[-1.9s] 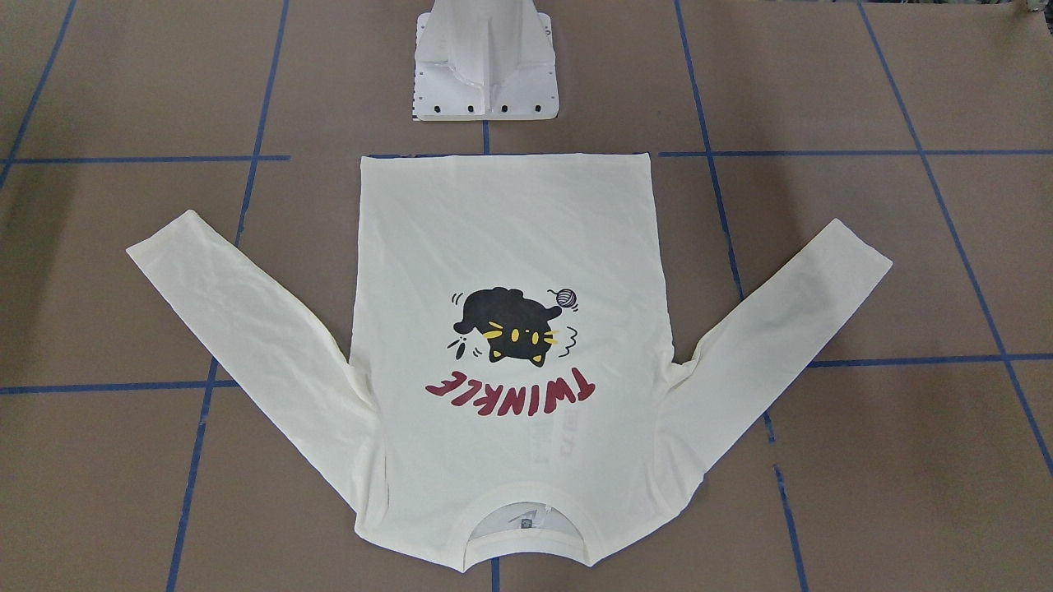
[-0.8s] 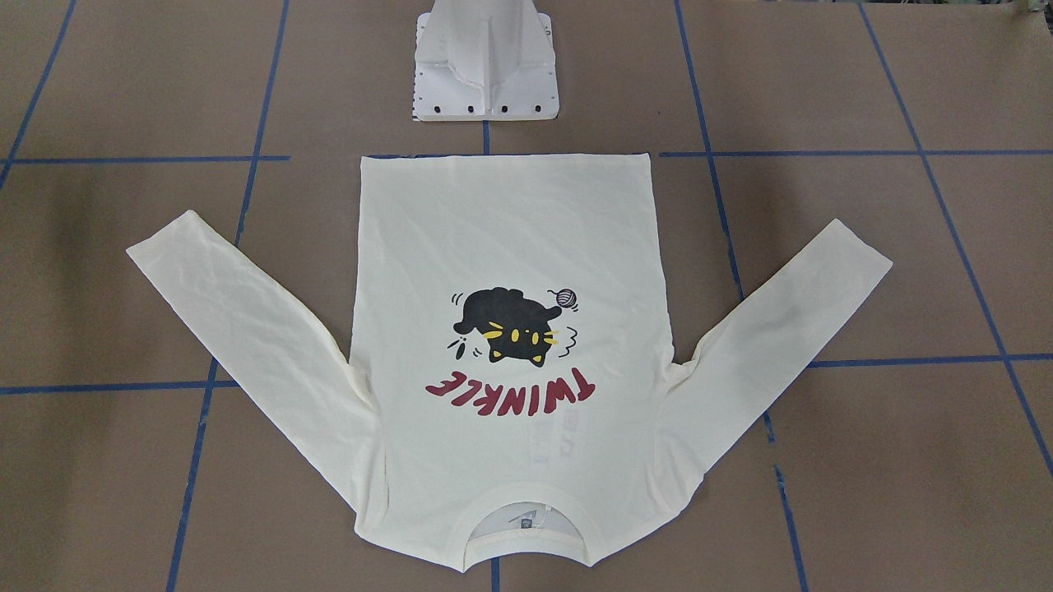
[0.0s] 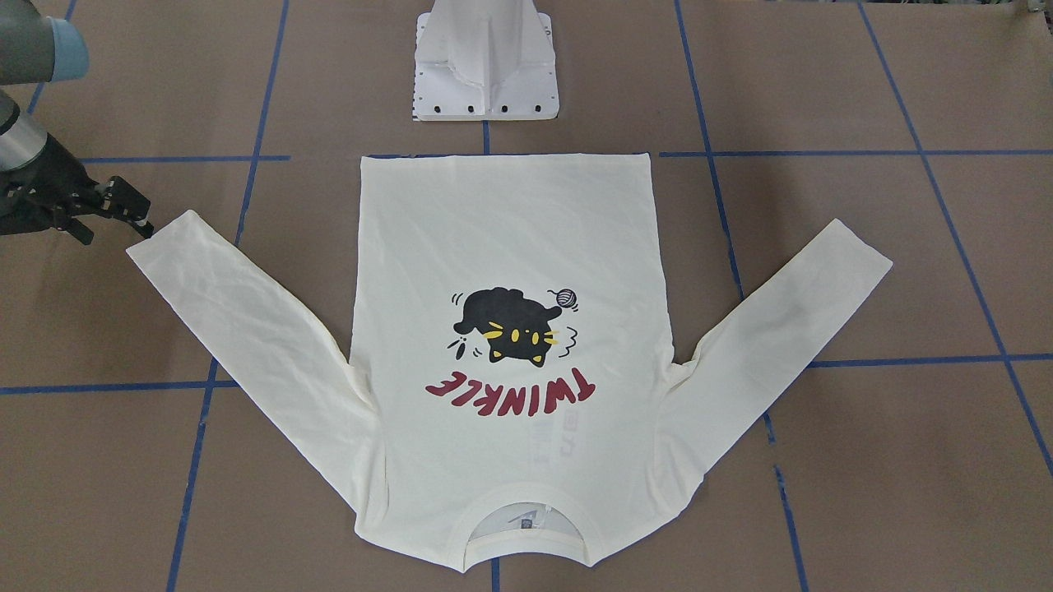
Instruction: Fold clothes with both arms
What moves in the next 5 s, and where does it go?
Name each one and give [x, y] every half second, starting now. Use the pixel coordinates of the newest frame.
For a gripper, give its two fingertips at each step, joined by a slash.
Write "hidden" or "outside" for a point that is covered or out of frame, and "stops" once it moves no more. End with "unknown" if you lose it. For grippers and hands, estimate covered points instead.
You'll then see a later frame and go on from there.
white long-sleeved cat shirt: [510, 357] [510, 357] [510, 357] [510, 357] [510, 357] [511, 357] [513, 358] [518, 359] [530, 361] [538, 361] [543, 361]
robot's right gripper: [143, 234]/[87, 240] [185, 233]/[131, 236] [187, 233]/[132, 234] [183, 238]/[129, 237] [179, 237]/[146, 237] [170, 235]/[169, 235] [200, 249]/[199, 249] [262, 314]/[261, 314] [320, 393]/[318, 393] [458, 437]/[456, 437] [606, 394]/[605, 395]

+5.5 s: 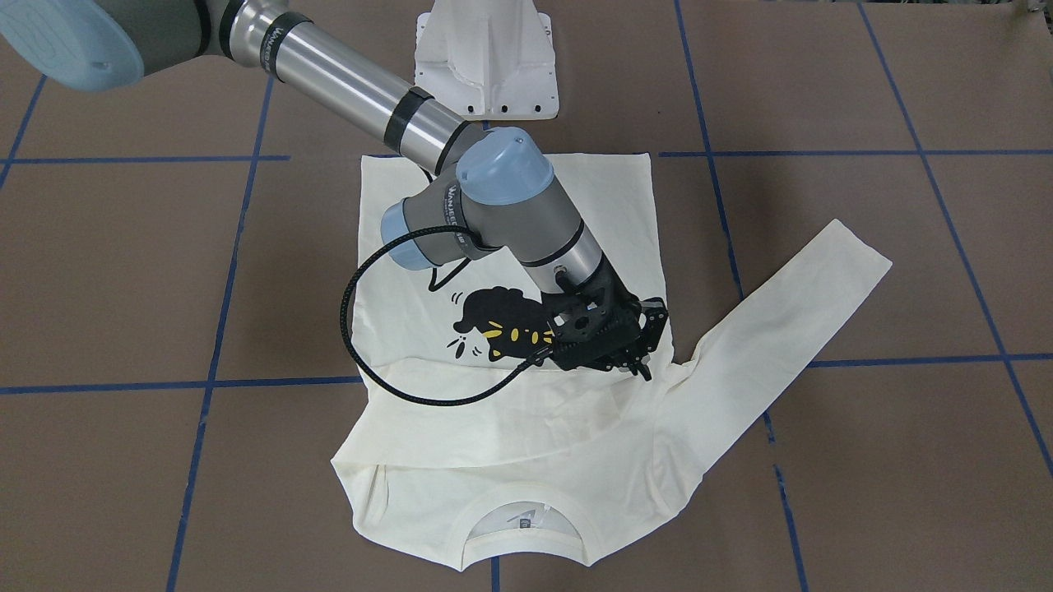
robot's left gripper: outside outside outside/[1048, 265] [1050, 273]/[993, 268] [953, 236]/[907, 243] [890, 222]/[851, 236] [889, 232]/[851, 248] [891, 244]/[851, 261] [887, 247]/[852, 261] stops
robot's right gripper: [648, 376]/[647, 377] [700, 352]/[668, 366] [705, 339]/[639, 360] [590, 347]/[522, 354] [405, 339]/[335, 344] [285, 299]/[217, 304] [266, 288]/[199, 293] stops

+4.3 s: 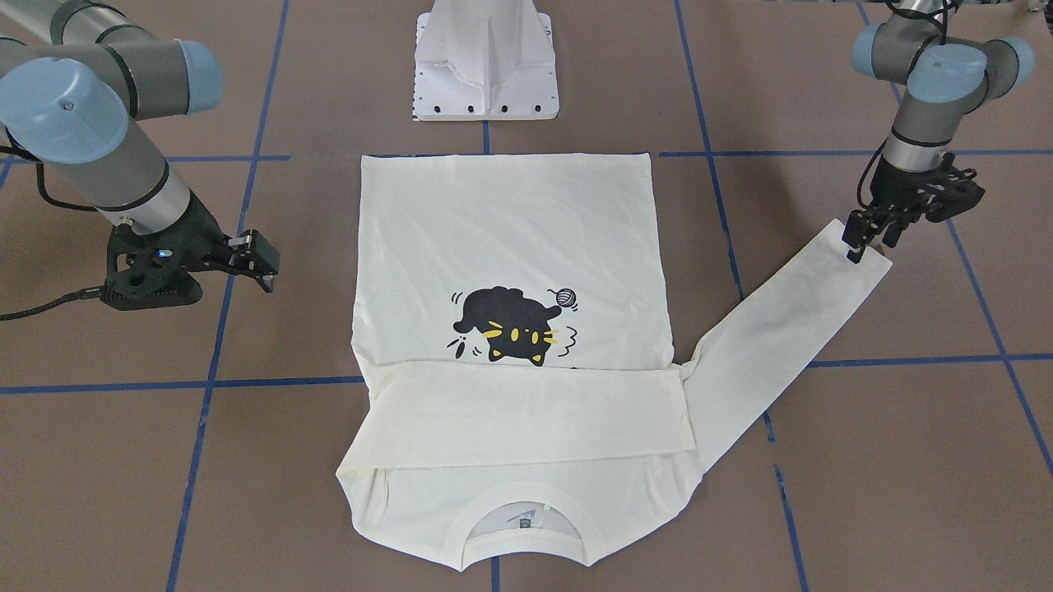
white long-sleeved cat shirt: [550, 360] [550, 360] [550, 360] [550, 360] [551, 358] [551, 357] [543, 358] [535, 358] [528, 358] [522, 357] [518, 357]
robot's left gripper: [886, 247]/[853, 261] [885, 247]/[853, 260] [881, 248]/[854, 260] [878, 248]/[852, 259] [865, 254]/[860, 256] [854, 250]/[853, 250] [812, 266]/[811, 266] [775, 377]/[773, 378] [673, 436]/[672, 436] [503, 406]/[501, 406] [441, 406]/[439, 406]
robot's right gripper: [269, 287]/[202, 293] [270, 287]/[202, 293] [270, 287]/[203, 293] [270, 287]/[203, 293] [270, 287]/[203, 293] [268, 287]/[201, 292] [249, 265]/[182, 270] [220, 238]/[154, 239] stops

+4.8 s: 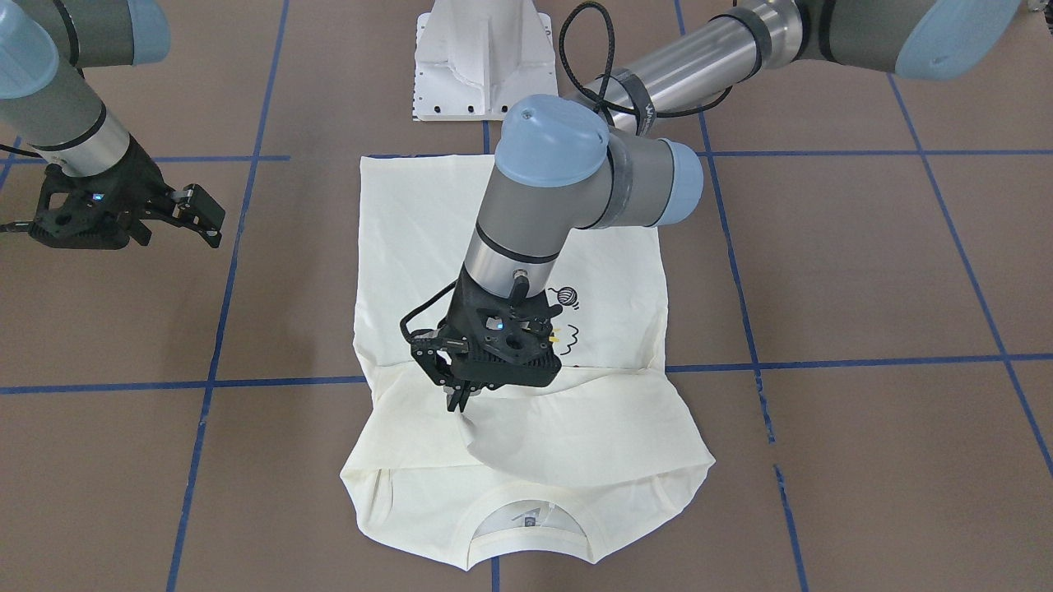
robot's left gripper: [457, 405]/[455, 405] [417, 398]/[416, 398] [389, 389]/[378, 388] [427, 393]/[364, 385] [526, 353]/[462, 346] [644, 267]/[584, 254] [673, 228]/[612, 217] [671, 219]/[610, 206] stops
robot's right gripper: [217, 242]/[152, 240] [214, 246]/[150, 243] [215, 249]/[150, 246] [222, 255]/[159, 254] [276, 247]/[217, 246] [354, 206]/[300, 204] [390, 175]/[340, 174] [386, 175]/[336, 173] [384, 173]/[342, 171] [378, 170]/[351, 168] [372, 167]/[360, 167]

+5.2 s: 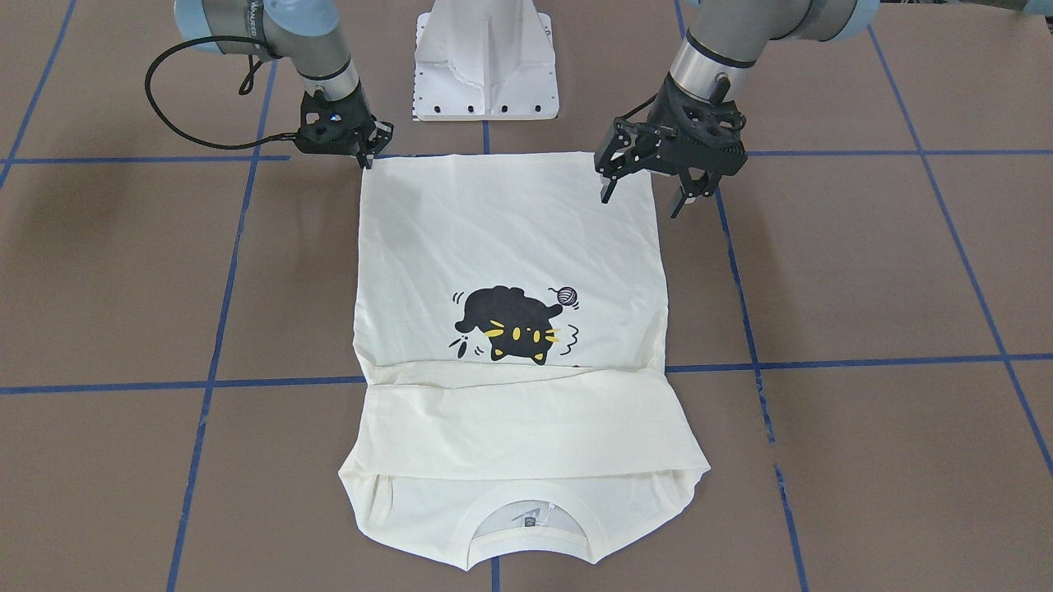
white long-sleeved cat shirt: [518, 357] [518, 357] [518, 357] [518, 357] [518, 357] [518, 357] [518, 356] [518, 355] [518, 353] [508, 290] [503, 252]
robot's left gripper: [667, 216]/[606, 201] [686, 208]/[628, 199] [664, 177]/[616, 181] [656, 160]/[615, 169] [656, 159]/[619, 169] [654, 162]/[625, 169] [647, 162]/[632, 166] [637, 159]/[633, 160] [635, 146]/[633, 147] [628, 91]/[626, 91] [614, 23]/[612, 23]
robot's right gripper: [368, 166]/[366, 166] [370, 163]/[369, 163] [371, 164]/[370, 164] [371, 165]/[370, 165] [372, 166]/[371, 166] [371, 167]/[370, 167] [370, 168]/[369, 168] [368, 169]/[367, 169] [366, 158]/[364, 158] [340, 110]/[339, 110] [335, 64]/[334, 65]

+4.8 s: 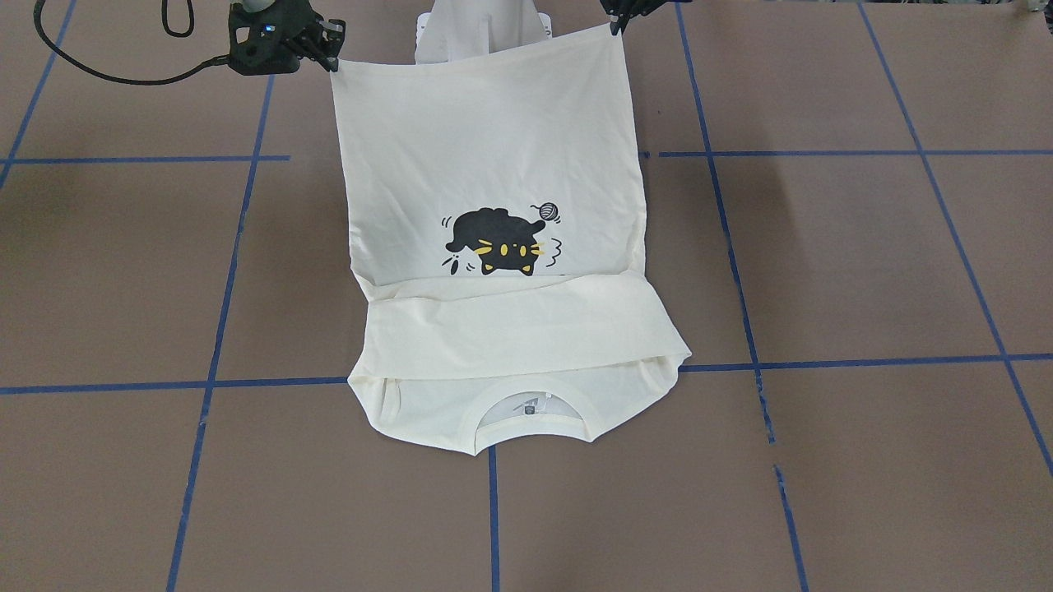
white long-sleeved cat shirt: [502, 248] [505, 259] [508, 270] [510, 302] [512, 312] [514, 320] stops
robot's left gripper: [616, 37]/[614, 37] [616, 27]/[614, 26] [627, 74]/[625, 74] [655, 169]/[653, 169] [682, 240]/[680, 240] [697, 324]/[695, 325] [707, 349]/[705, 349] [698, 353]/[696, 353] [713, 352]/[680, 355] [729, 320]/[668, 325] [720, 291]/[657, 294]
robot's right gripper: [335, 71]/[334, 71] [333, 88]/[332, 88] [334, 170]/[332, 170] [332, 243]/[331, 243] [336, 299]/[334, 299] [348, 371]/[347, 371] [348, 384]/[346, 384] [353, 385]/[351, 385] [371, 381]/[340, 378] [388, 322]/[334, 320] [393, 279]/[342, 279]

